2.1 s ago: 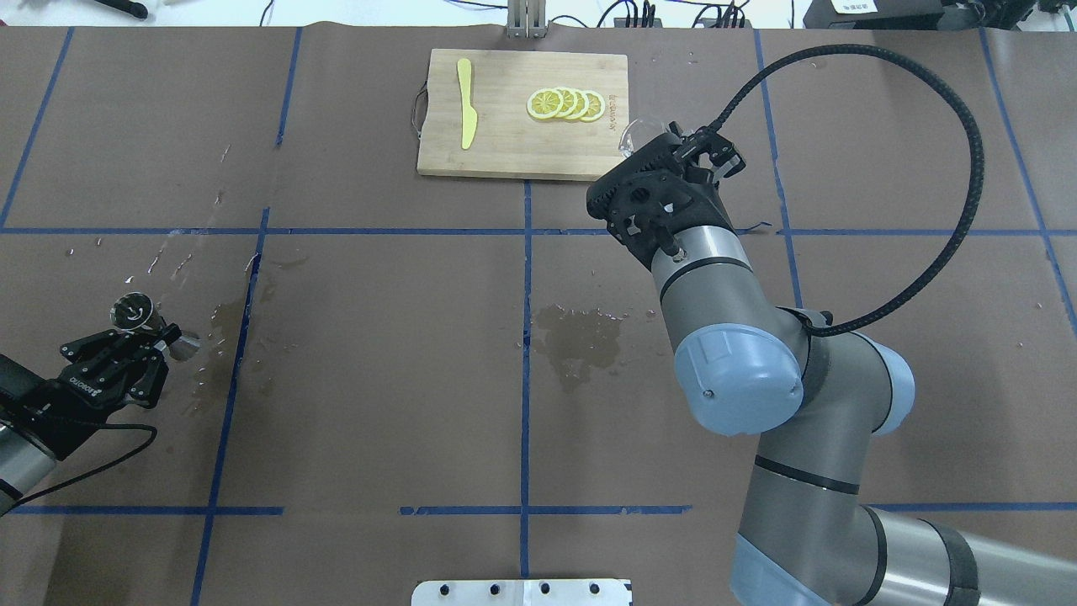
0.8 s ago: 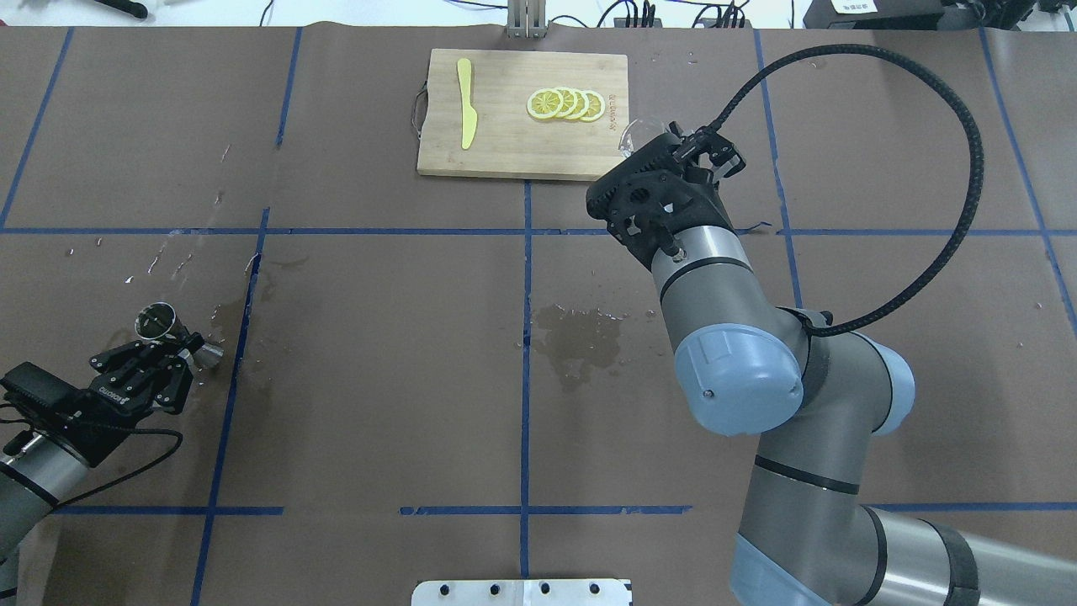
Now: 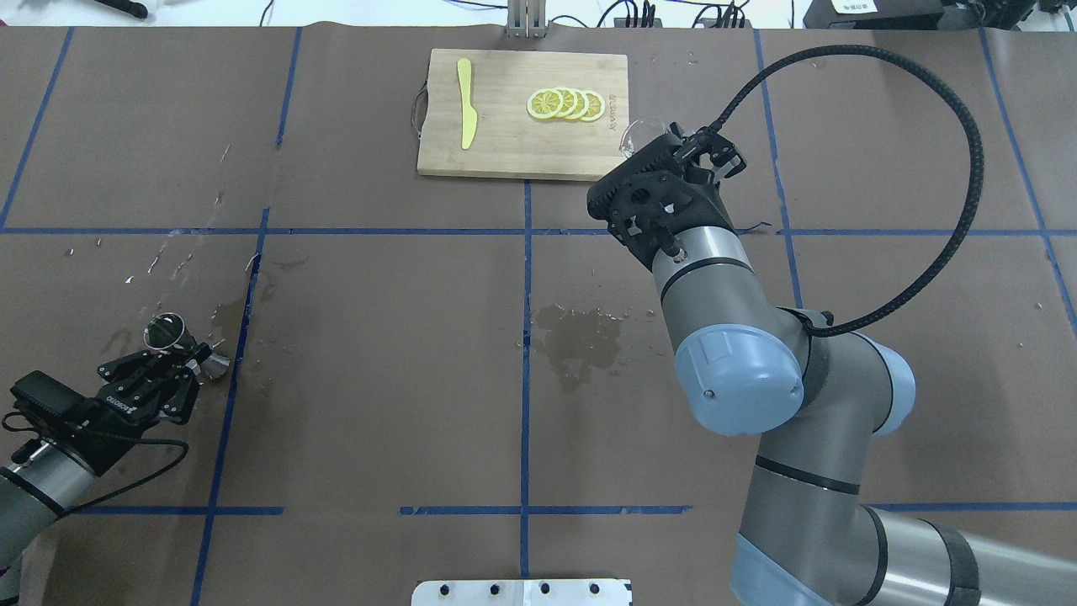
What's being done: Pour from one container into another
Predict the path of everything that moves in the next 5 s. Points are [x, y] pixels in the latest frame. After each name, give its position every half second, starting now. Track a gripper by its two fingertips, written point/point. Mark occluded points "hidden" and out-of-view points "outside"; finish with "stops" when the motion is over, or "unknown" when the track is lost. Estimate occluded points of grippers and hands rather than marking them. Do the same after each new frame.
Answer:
robot's left gripper: [198, 344]/[210, 350] [199, 346]/[211, 352] [200, 347]/[212, 354] [210, 348]/[221, 354] [211, 348]/[222, 354] [204, 346]/[225, 358] [187, 342]/[228, 365] [167, 326]/[221, 352] [161, 311]/[218, 338] [157, 296]/[215, 331] [143, 233]/[197, 283]

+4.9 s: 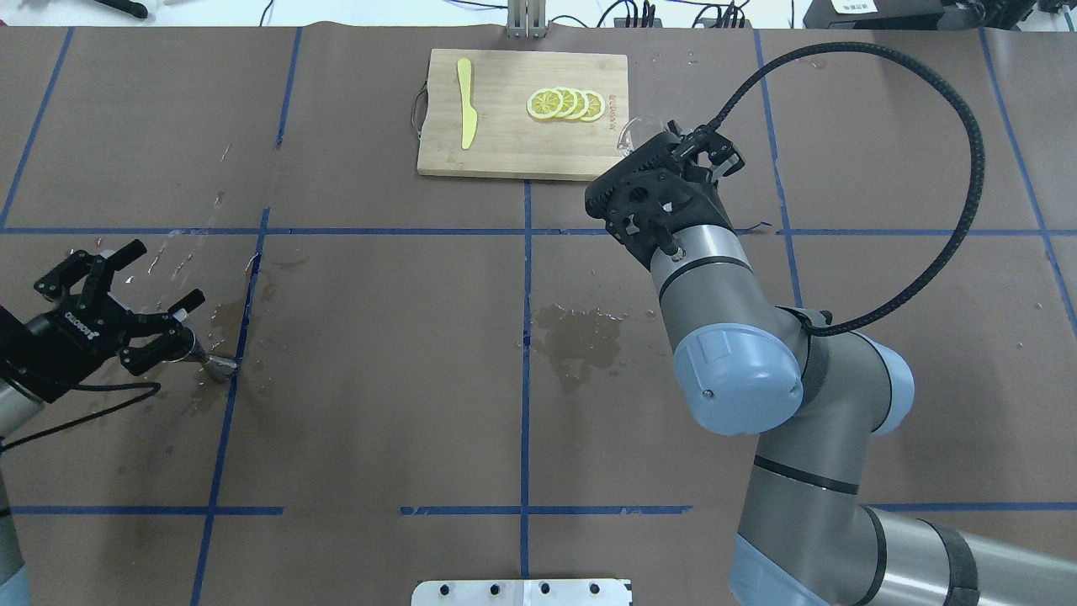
small clear glass cup: [643, 145] [644, 147] [644, 148] [644, 148] [644, 148] [644, 148] [644, 148] [661, 153] [680, 159] [755, 193] [810, 234]
robot's left gripper: [148, 247]/[203, 294] [101, 163]/[154, 218] outside/[45, 138] outside outside outside outside outside stops
robot's right gripper: [634, 154]/[670, 128] [635, 155]/[671, 128] [636, 155]/[672, 129] [637, 156]/[673, 129] [637, 157]/[673, 131] [637, 157]/[672, 131] [636, 157]/[672, 130] [629, 150]/[667, 125] [659, 165]/[699, 146] [729, 197]/[769, 183] [782, 232]/[819, 228]

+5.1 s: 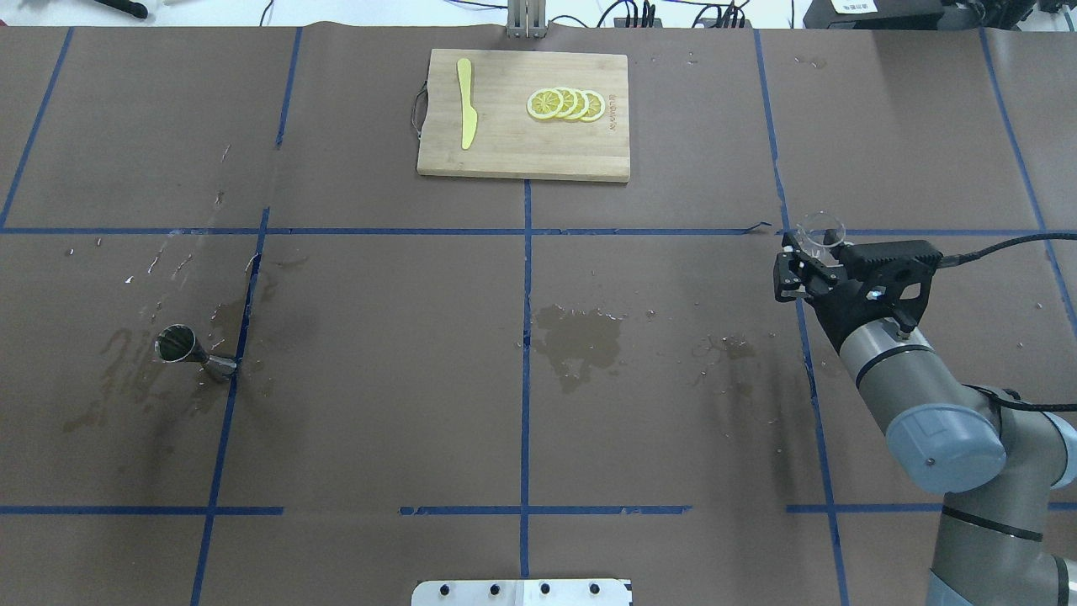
small clear glass cup: [816, 239] [821, 299] [825, 329] [825, 338] [831, 343] stops
robot's right gripper: [787, 237]/[823, 234] [796, 288]/[831, 286] [800, 318]/[834, 315] [801, 329]/[834, 324] [807, 336]/[839, 332] [807, 340]/[840, 334] [793, 348]/[853, 338] [798, 342]/[858, 328] [802, 322]/[863, 305] [828, 263]/[889, 246] [930, 212]/[993, 196]

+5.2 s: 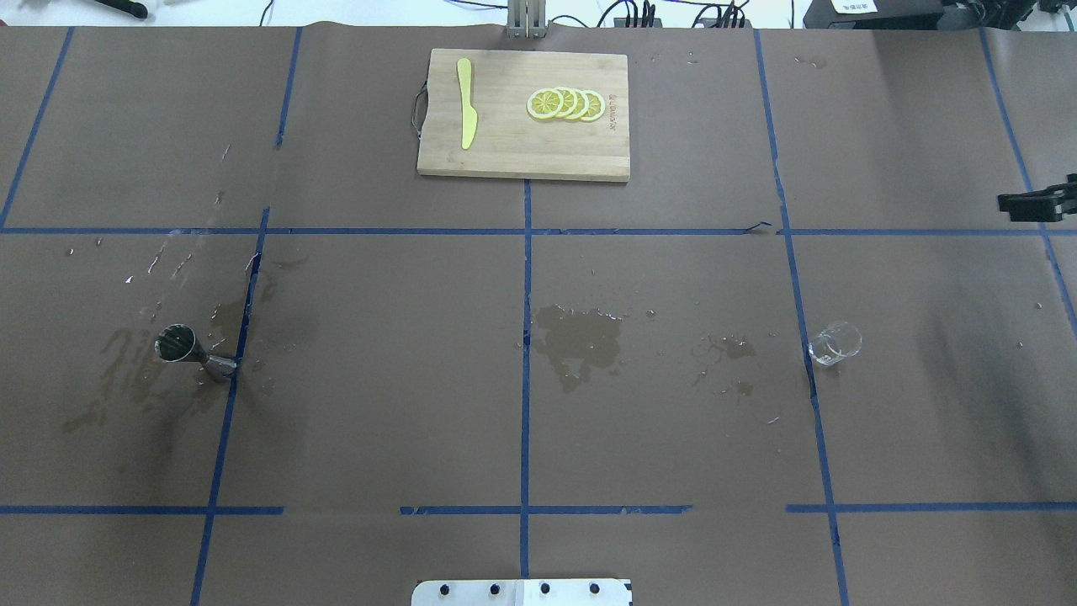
robot's right gripper: [1004, 203]/[1068, 184] outside outside outside outside outside outside outside outside outside outside

